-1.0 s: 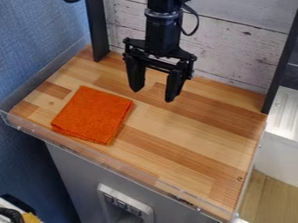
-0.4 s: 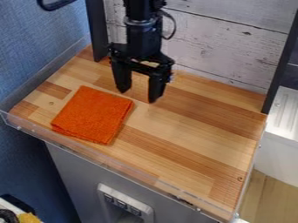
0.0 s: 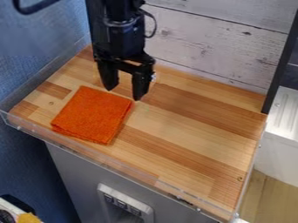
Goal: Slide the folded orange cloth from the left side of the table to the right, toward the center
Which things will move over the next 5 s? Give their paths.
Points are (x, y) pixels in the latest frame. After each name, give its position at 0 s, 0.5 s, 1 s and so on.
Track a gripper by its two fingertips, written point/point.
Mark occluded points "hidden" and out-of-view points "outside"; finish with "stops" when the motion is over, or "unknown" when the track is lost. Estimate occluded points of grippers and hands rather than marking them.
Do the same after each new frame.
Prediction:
folded orange cloth: (93, 115) (93, 115) (93, 115) (93, 115) (93, 115) (94, 116) (106, 118) (127, 119) (142, 115) (144, 112) (144, 112)
black robot gripper: (110, 90)/(136, 100) (89, 84)/(110, 94) (81, 86)/(92, 92) (85, 97)/(89, 98) (91, 105)/(95, 106) (94, 111)/(98, 113) (106, 113)/(110, 115) (126, 113)/(130, 115) (142, 109)/(146, 110) (129, 90)/(144, 95) (106, 68)/(131, 75)

